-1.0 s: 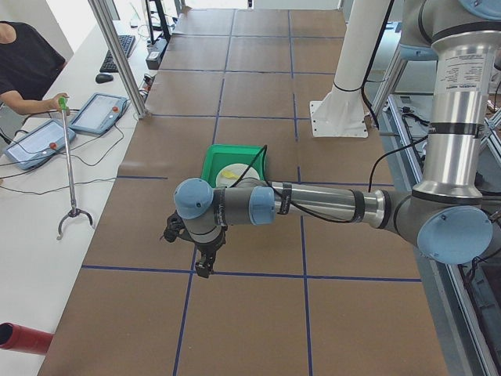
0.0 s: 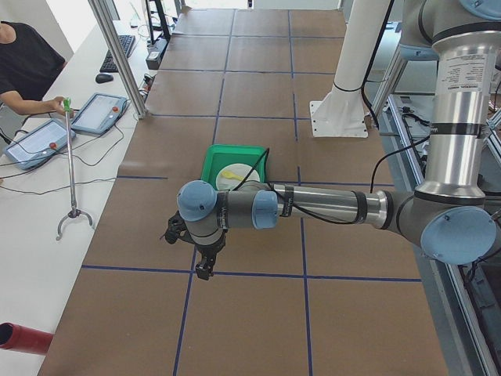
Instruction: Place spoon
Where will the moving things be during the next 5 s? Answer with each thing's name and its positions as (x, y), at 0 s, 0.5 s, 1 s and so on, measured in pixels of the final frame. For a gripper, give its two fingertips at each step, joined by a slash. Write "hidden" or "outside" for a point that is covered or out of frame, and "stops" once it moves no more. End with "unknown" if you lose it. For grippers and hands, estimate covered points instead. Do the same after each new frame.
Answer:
yellow plastic spoon: (240, 178) (240, 178) (240, 178) (240, 178) (240, 178) (240, 178) (240, 177) (241, 176) (241, 175) (239, 166) (237, 154)
robot gripper: (202, 279)/(209, 275) (208, 245)/(214, 241) (215, 210)/(219, 207) (221, 181)/(225, 178) (227, 182)/(231, 178) (230, 182)/(233, 180) (231, 181)/(234, 179) (232, 179)/(235, 177) (234, 177)/(235, 175) (234, 168)/(235, 166) (234, 156)/(235, 154)

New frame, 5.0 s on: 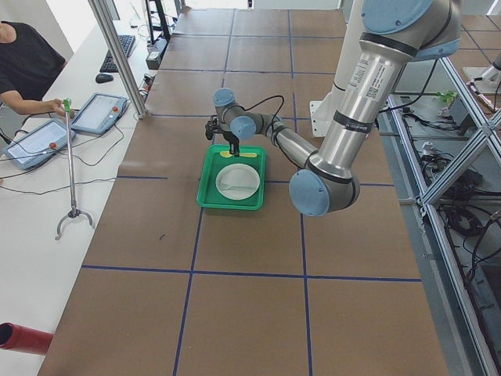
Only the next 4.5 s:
robot gripper: (234, 156)/(235, 154) (237, 159)/(238, 157) (237, 161)/(238, 158) (220, 160)/(221, 156) (209, 194)/(211, 190) (198, 234)/(202, 230) (188, 274)/(193, 269) (201, 297)/(205, 292) (211, 312)/(215, 306) (212, 306)/(216, 300)

